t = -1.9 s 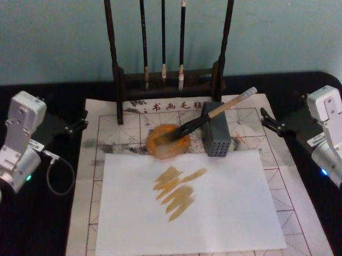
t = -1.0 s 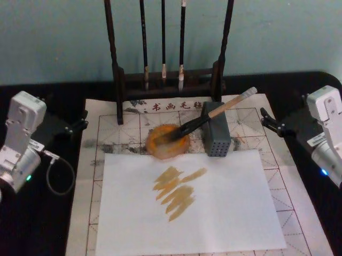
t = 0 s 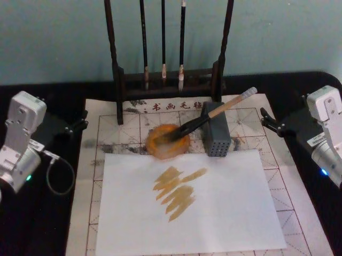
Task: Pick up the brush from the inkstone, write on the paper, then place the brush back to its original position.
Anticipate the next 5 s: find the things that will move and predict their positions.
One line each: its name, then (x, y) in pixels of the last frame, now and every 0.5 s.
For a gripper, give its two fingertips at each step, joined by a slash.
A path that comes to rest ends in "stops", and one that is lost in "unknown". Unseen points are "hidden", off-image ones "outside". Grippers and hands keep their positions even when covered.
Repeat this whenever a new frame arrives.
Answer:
robot's right gripper: (263, 109)/(295, 91) (263, 106)/(295, 91) (261, 101)/(287, 98) (252, 97)/(268, 102) (245, 93)/(256, 102) (236, 91)/(246, 100) (234, 90)/(244, 99) (234, 90)/(244, 98) (234, 90)/(244, 98) (234, 90)/(243, 97) (237, 92)/(241, 95)

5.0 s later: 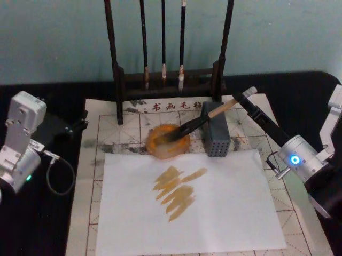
large wooden-handled calligraphy brush: (204, 117) (205, 116) (206, 114) (208, 108) (212, 105) (215, 108) (217, 114) (217, 122) (216, 128) (215, 132) (215, 134)
robot's right gripper: (237, 92)/(241, 95) (239, 94)/(241, 95) (240, 92)/(241, 94) (245, 85)/(246, 86) (251, 78)/(252, 79) (249, 78)/(252, 78) (246, 82)/(249, 81) (241, 91)/(245, 89) (237, 97)/(241, 94) (234, 100)/(237, 97) (231, 104)/(234, 100)

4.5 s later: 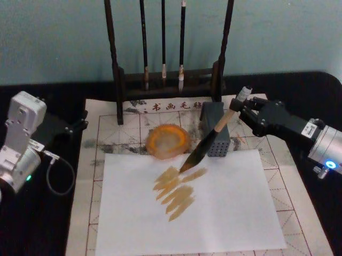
large wooden-handled calligraphy brush: (215, 132) (215, 134) (216, 136) (219, 136) (224, 134) (225, 131) (222, 121) (219, 109) (214, 101) (207, 102) (205, 107)
robot's right gripper: (234, 100)/(237, 97) (231, 104)/(234, 100) (232, 107)/(235, 104) (238, 106)/(242, 103) (245, 106)/(249, 102) (244, 103)/(248, 99) (246, 90)/(250, 87) (248, 82)/(252, 79) (249, 69)/(252, 69) (242, 75)/(244, 76) (238, 80)/(240, 81)

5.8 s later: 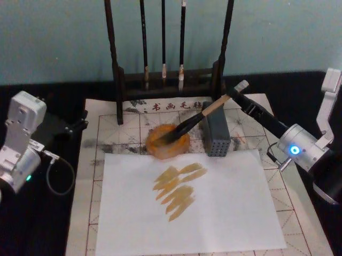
robot's right gripper: (231, 89)/(233, 90) (231, 92)/(234, 93) (231, 92)/(234, 93) (231, 92)/(234, 93) (227, 90)/(235, 93) (226, 89)/(238, 95) (226, 89)/(238, 95) (230, 95)/(245, 99) (233, 111)/(254, 107) (242, 114)/(268, 106) (242, 110)/(270, 102)

